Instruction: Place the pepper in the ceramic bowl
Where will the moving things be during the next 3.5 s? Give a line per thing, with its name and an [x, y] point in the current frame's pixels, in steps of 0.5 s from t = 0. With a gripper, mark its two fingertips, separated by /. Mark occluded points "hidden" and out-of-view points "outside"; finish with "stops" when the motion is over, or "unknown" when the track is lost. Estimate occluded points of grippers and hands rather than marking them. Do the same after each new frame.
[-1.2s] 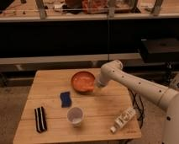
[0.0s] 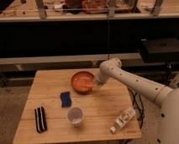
robot's right gripper: [93, 84]/[93, 83] [93, 84]/[93, 83] [92, 83]/[92, 82] [92, 82]/[92, 81] [92, 84]/[92, 80] [92, 85]/[92, 77] stops

